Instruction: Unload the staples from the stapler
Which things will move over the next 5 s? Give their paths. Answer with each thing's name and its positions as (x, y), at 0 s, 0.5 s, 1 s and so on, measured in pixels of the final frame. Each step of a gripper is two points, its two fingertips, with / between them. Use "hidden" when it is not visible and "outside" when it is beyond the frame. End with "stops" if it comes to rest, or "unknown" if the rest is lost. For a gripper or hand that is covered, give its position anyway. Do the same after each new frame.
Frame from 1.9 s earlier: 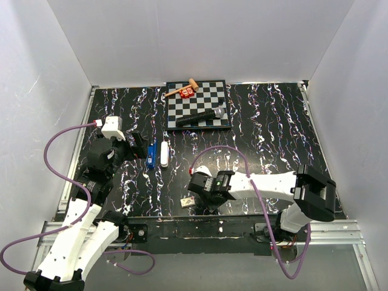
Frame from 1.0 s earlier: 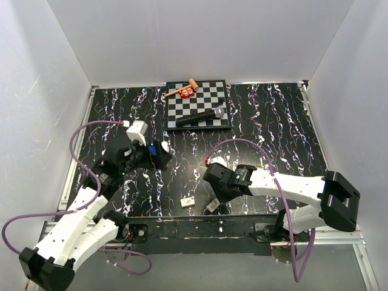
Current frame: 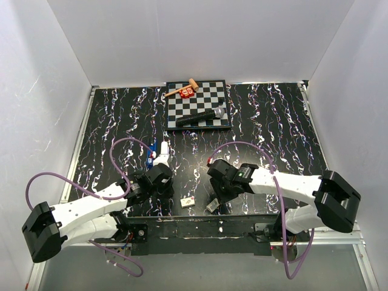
small tray of staples: (213, 206) (213, 206) (213, 206) (213, 206) (212, 206) (210, 204) (205, 198) (202, 197) stops
robot's left gripper: (173, 191)/(174, 191) (174, 195)/(174, 195) (176, 197)/(176, 197) (176, 197)/(177, 197) (175, 198)/(176, 198) (175, 199)/(176, 199) (175, 201)/(176, 201) (177, 201)/(178, 201) stops
robot's right gripper: (219, 202)/(224, 199) (218, 201)/(221, 199) (216, 199)/(219, 198) (215, 200)/(219, 199) (215, 201)/(217, 200) (216, 200)/(216, 200) (211, 196)/(211, 196) (209, 195)/(209, 195) (208, 195)/(208, 195) stops

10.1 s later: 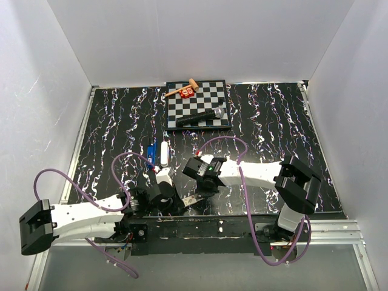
small white staple box sleeve: (189, 201) (189, 201) (189, 202) (189, 203) (189, 203) (191, 202) (193, 202) (196, 201) (197, 200) (199, 199) (202, 199)
robot's left gripper: (183, 204)/(184, 204) (182, 206)/(183, 206) (179, 205)/(183, 205) (173, 206)/(179, 206) (176, 205)/(178, 205) (180, 204)/(181, 204) (184, 202)/(185, 202) (187, 200)/(188, 200) (181, 201)/(186, 202) (189, 200)/(193, 200) (191, 199)/(194, 200)
robot's right gripper: (204, 196)/(204, 196) (204, 196)/(204, 196) (203, 197)/(203, 197) (202, 195)/(205, 194) (208, 191)/(208, 191) (207, 193)/(207, 193) (203, 197)/(203, 197) (204, 196)/(204, 196) (212, 190)/(212, 190) (209, 194)/(209, 194) (209, 195)/(209, 195)

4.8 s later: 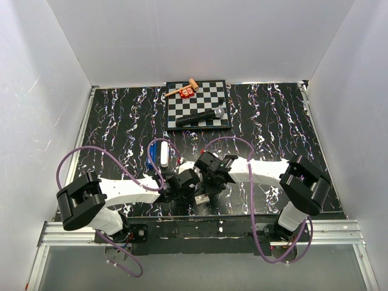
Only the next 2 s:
robot's left gripper: (190, 200)/(194, 200) (187, 197)/(191, 198) (180, 176)/(191, 178) (167, 156)/(190, 162) (164, 142)/(188, 149)
robot's right gripper: (208, 195)/(208, 195) (212, 187)/(212, 187) (222, 170)/(229, 169) (224, 155)/(243, 153) (234, 144)/(256, 142)

